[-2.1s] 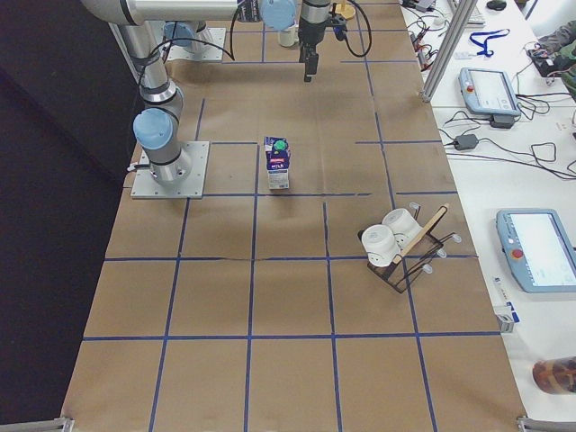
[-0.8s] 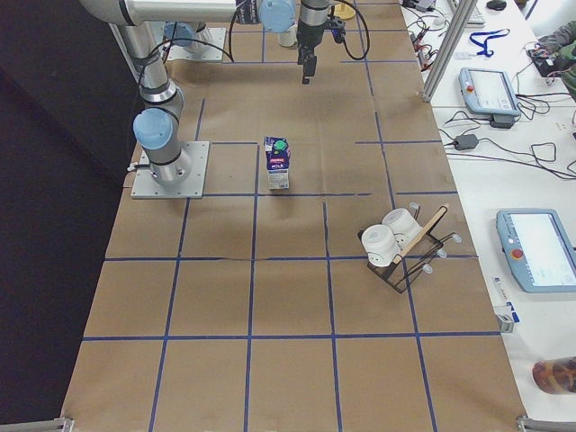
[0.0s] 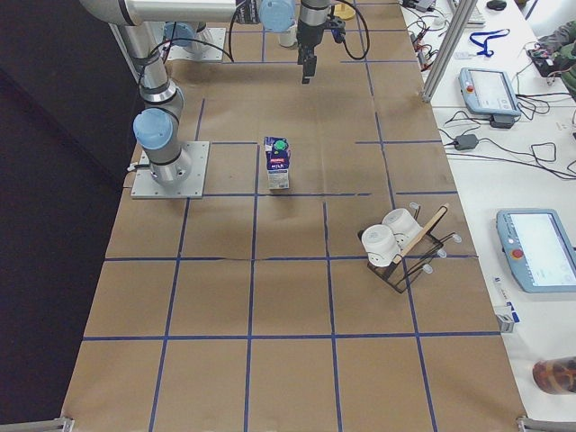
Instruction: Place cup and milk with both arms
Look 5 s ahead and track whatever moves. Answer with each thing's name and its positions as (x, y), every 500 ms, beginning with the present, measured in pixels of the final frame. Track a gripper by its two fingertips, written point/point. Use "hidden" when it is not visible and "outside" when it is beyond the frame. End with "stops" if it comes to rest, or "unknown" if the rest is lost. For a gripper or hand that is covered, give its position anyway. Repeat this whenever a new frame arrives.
white mug: (287, 35) (287, 35) (287, 35) (287, 35) (287, 35) (287, 35) (287, 35) hidden hidden (340, 53) (349, 67)
robot's left gripper: outside outside outside/(285, 6) (288, 6)/(284, 16) (292, 11)/(288, 21) (291, 16)/(288, 24) (290, 20)/(288, 24) (293, 17)/(293, 17) (315, 18)/(315, 18) (344, 40)/(344, 41) (360, 58)/(359, 59)

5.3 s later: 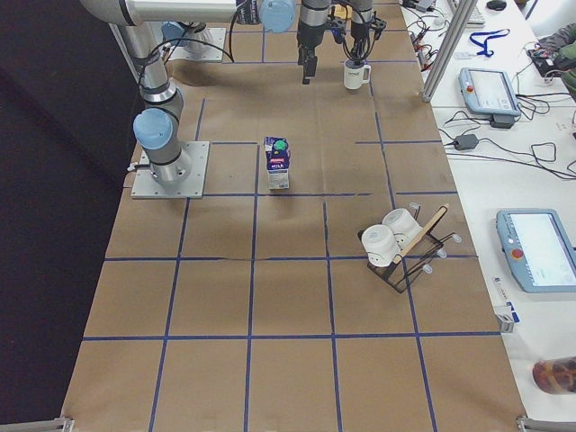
robot's left gripper: (358, 62)/(357, 62) (355, 64)/(355, 65) (354, 66)/(353, 66) (353, 67)/(353, 67) (352, 66)/(351, 69) (352, 49)/(347, 59) (334, 11)/(330, 22) outside outside outside outside
robot's right gripper: (301, 66)/(305, 83) (301, 66)/(305, 83) (301, 66)/(305, 84) (299, 68)/(304, 86) (298, 72)/(303, 89) (301, 75)/(306, 93) (301, 89)/(308, 108) (288, 113)/(295, 134) (287, 120)/(294, 141) (283, 131)/(290, 152) (275, 138)/(281, 158)

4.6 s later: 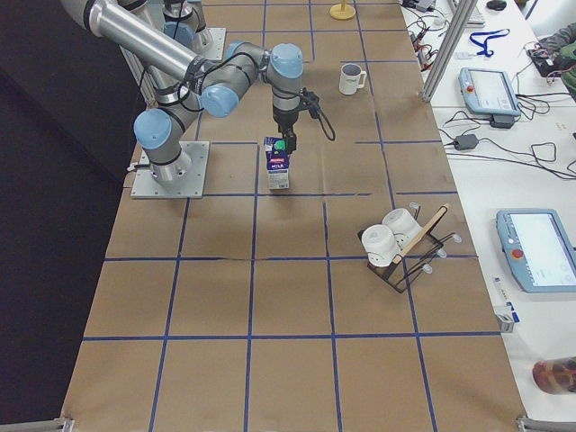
blue and white milk carton: (278, 164) (278, 164) (278, 164) (283, 161) (288, 159) (304, 143) (330, 116) (355, 89) stops
robot's right gripper: (282, 132)/(288, 153) (274, 139)/(279, 159) (273, 142)/(277, 160) (274, 146)/(277, 159) (282, 142)/(285, 155) (300, 131)/(303, 145) (340, 98)/(344, 110) (353, 71)/(357, 81) (356, 66)/(359, 77) (358, 68)/(360, 79) (358, 60)/(361, 76)

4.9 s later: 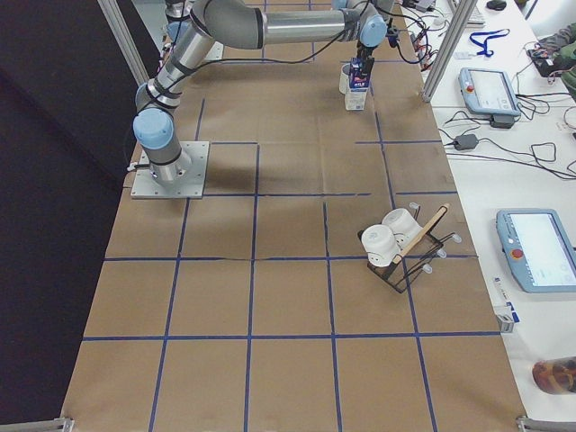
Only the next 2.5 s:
robot's right gripper: (358, 62)/(361, 78) (354, 55)/(359, 71) (333, 58)/(337, 76) (304, 63)/(305, 82) (299, 61)/(299, 79) (302, 60)/(302, 78)

